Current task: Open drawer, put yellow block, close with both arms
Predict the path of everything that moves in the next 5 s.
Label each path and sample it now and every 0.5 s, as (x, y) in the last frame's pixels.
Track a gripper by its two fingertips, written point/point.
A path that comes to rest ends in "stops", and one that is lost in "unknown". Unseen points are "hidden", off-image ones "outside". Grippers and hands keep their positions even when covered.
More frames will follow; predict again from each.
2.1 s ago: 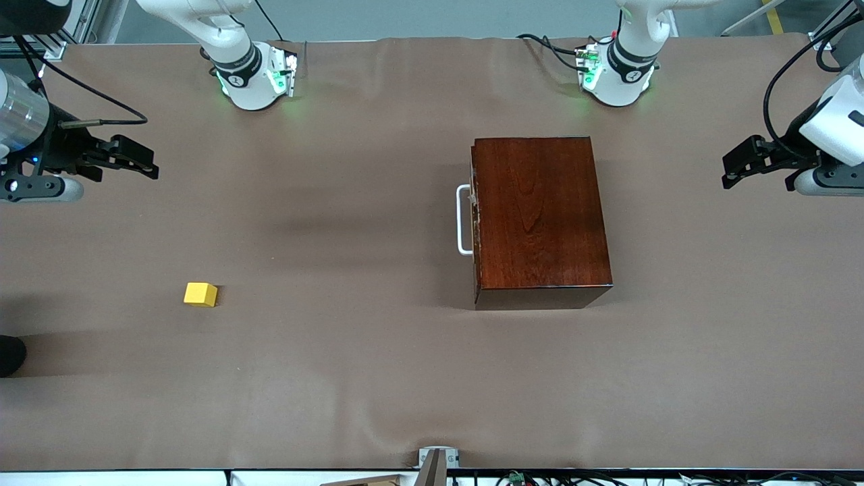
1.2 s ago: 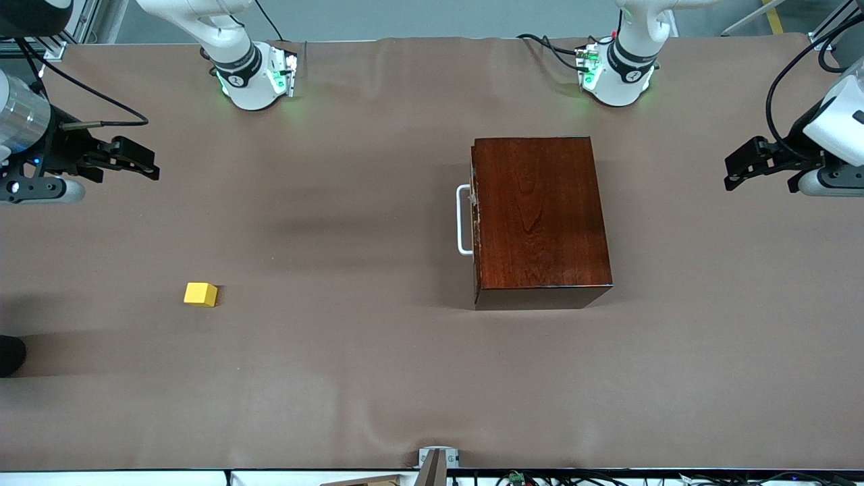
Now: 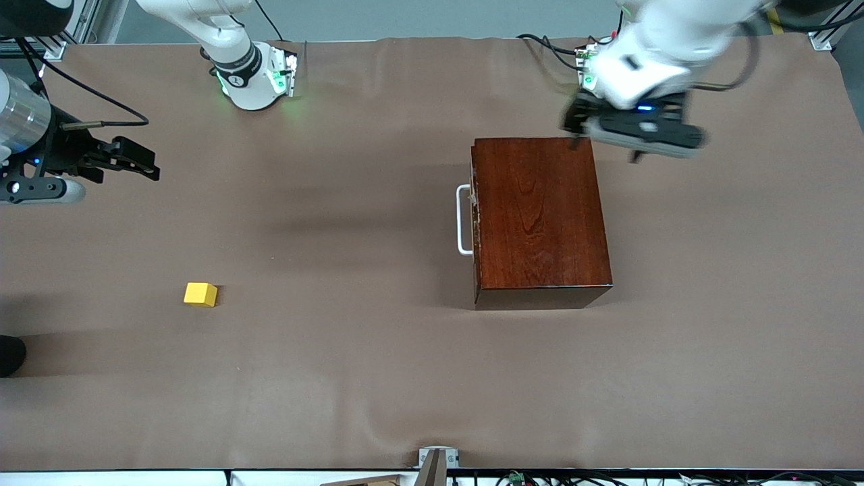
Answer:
robot's left gripper: (568, 146)/(625, 158) (456, 127)/(506, 133) (408, 137)/(454, 139) (417, 167)/(457, 166) (423, 189)/(460, 188) (422, 200)/(458, 199) (430, 208)/(466, 207) (424, 212)/(460, 211) (419, 215)/(455, 213) stops
robot's right gripper: (105, 178)/(156, 175) (105, 178)/(157, 175) (106, 179)/(157, 176) (107, 180)/(158, 178) (119, 205)/(168, 203) (126, 228)/(172, 229) (116, 256)/(160, 259) (138, 275)/(179, 278) (150, 279)/(190, 282) (152, 281)/(191, 284) (155, 291)/(194, 294)

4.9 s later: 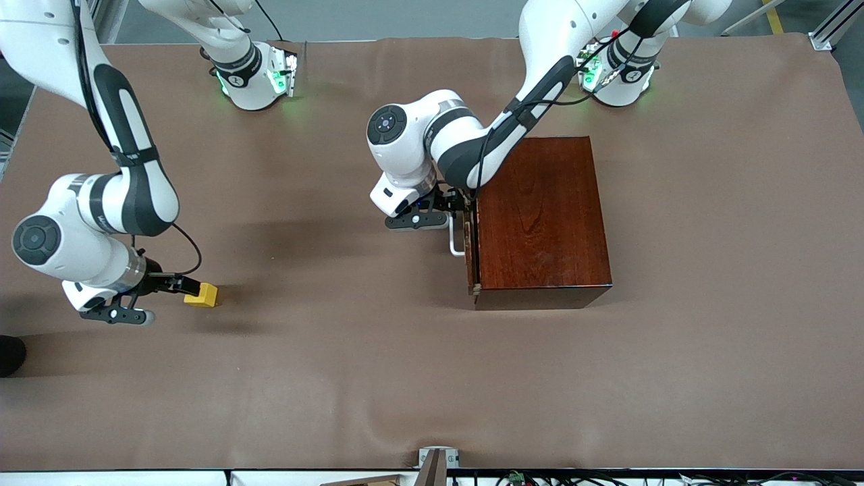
yellow block: (201, 294) (201, 294) (201, 294) (201, 294) (199, 295) (196, 301) (189, 297) (209, 293) (261, 285) (325, 266) (372, 249)
wooden drawer with white handle: (520, 221) (510, 223) (493, 223) (489, 223) (475, 224) stops
robot's left gripper: (415, 218)/(452, 215) (407, 220)/(444, 218) (386, 223)/(424, 223) (384, 223)/(422, 224) (349, 213)/(388, 219) (346, 215)/(385, 221) (393, 209)/(441, 206) (544, 198)/(598, 188) (640, 173)/(694, 159) (698, 178)/(756, 176) (708, 183)/(766, 183)
robot's right gripper: (158, 288)/(195, 292) (158, 292)/(196, 295) (169, 294)/(205, 296) (176, 293)/(212, 295) (190, 294)/(210, 296) (186, 301)/(207, 302) (177, 299)/(199, 298) (196, 296)/(220, 291) (250, 289)/(271, 274) (312, 277)/(323, 254) (389, 241)/(390, 216)

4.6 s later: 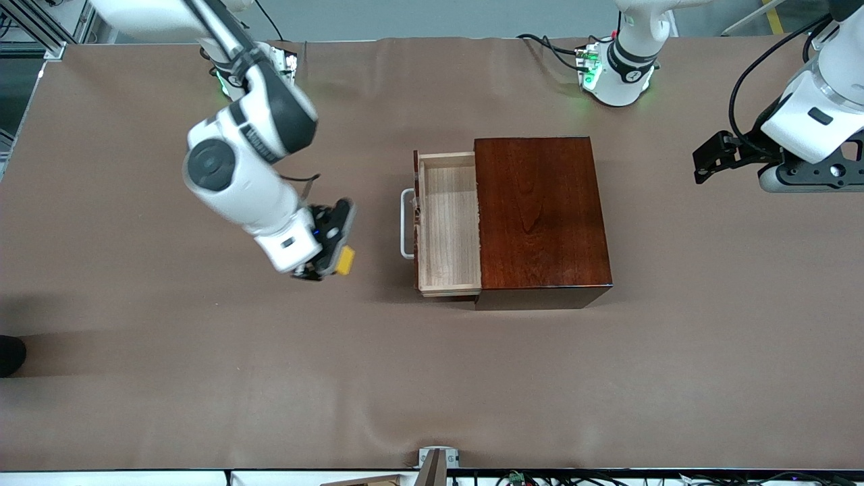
yellow block: (342, 261) (382, 245) (423, 229) (447, 225) stops
robot's left gripper: (699, 179)/(758, 179) (710, 184)/(768, 184) (726, 186)/(784, 186) (724, 186)/(783, 186) (724, 187)/(782, 186) (724, 187)/(782, 186) (720, 186)/(778, 186) (601, 159)/(656, 172) (475, 95)/(518, 122) (402, 120)/(424, 157) (388, 187)/(395, 227)
robot's right gripper: (335, 270)/(343, 246) (407, 233)/(405, 210) (440, 231)/(435, 209) (453, 231)/(449, 210) (455, 239)/(450, 212) (453, 241)/(448, 205) (380, 261)/(387, 220) (288, 263)/(324, 229) (170, 238)/(224, 218) (90, 201)/(147, 191) (88, 169)/(142, 168)

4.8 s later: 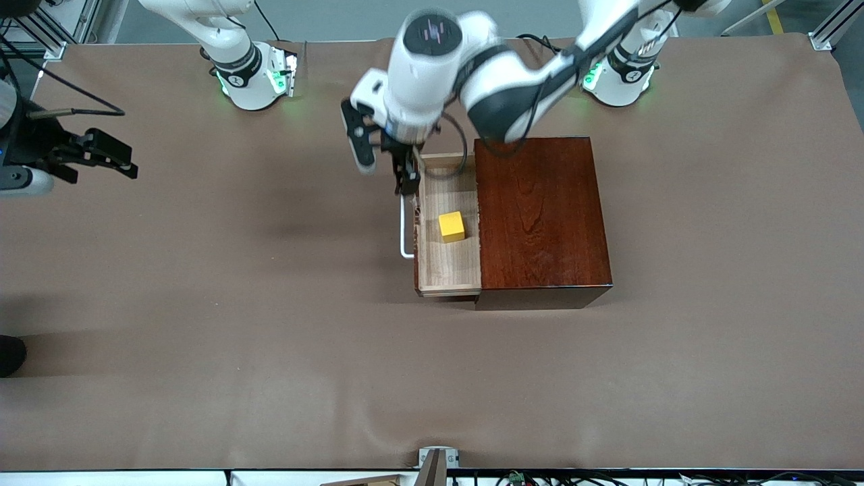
yellow block: (452, 227) (453, 227) (454, 227) (456, 227) (475, 227) hidden hidden hidden hidden hidden hidden
wooden drawer with white handle: (471, 224) (472, 224) (473, 224) (476, 224) (496, 223) (522, 222) (529, 221) stops
robot's left gripper: (385, 154)/(398, 194) (389, 201)/(394, 238) (399, 204)/(404, 240) (408, 203)/(412, 239) (430, 202)/(434, 238) (467, 197)/(473, 234) (460, 199)/(470, 234) (421, 198)/(448, 225) (466, 201)/(517, 204) (591, 206)/(646, 195) (694, 196)/(750, 189)
robot's right gripper: (81, 178)/(135, 173) (81, 169)/(134, 170) (64, 170)/(119, 166) (62, 171)/(117, 164) (53, 173)/(108, 168) stops

